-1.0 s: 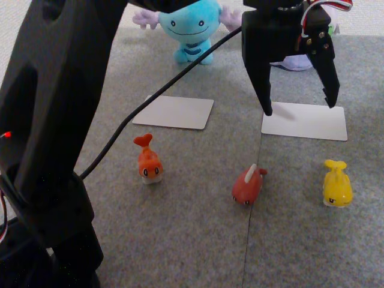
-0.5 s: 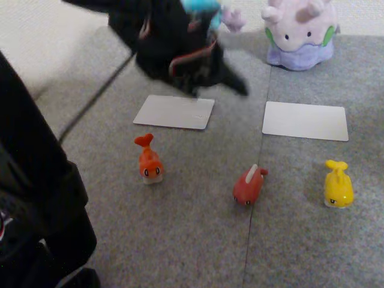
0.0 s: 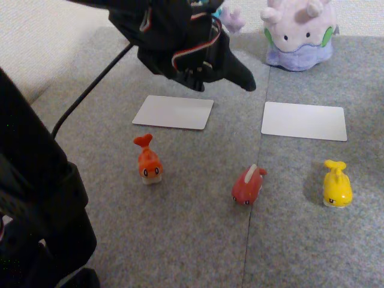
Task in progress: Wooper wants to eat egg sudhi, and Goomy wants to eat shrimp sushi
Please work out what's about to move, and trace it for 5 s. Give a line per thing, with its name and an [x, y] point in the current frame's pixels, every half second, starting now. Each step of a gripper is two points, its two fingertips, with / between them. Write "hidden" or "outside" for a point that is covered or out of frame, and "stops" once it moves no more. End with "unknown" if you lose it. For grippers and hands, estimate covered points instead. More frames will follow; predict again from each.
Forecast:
yellow fish toy: [338, 185] [338, 185] [338, 185] [338, 185] [327, 185] [294, 146] [208, 84] [163, 107] [174, 104] stops
gripper: [211, 95]/[241, 95] [227, 58]/[262, 57] [311, 105]/[359, 100] [312, 191]/[356, 198] [314, 204]/[330, 206] [291, 176]/[296, 177] [172, 68]/[176, 68] [162, 113]/[166, 113] [173, 114]/[202, 116] [153, 88]/[201, 89] [100, 68]/[160, 62]

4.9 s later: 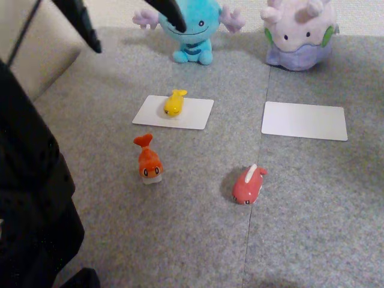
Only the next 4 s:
orange fish toy: [149, 161] [149, 161] [149, 161] [148, 161] [149, 149] [189, 95] [252, 90] [295, 94] [303, 104]
gripper: [106, 54]/[164, 49] [106, 136]/[164, 127] [132, 177]/[174, 170] [136, 185]/[150, 183] [136, 182]/[141, 181] [187, 86]/[192, 85] [274, 69]/[279, 69] [297, 104]/[302, 104] [307, 115]/[312, 114]

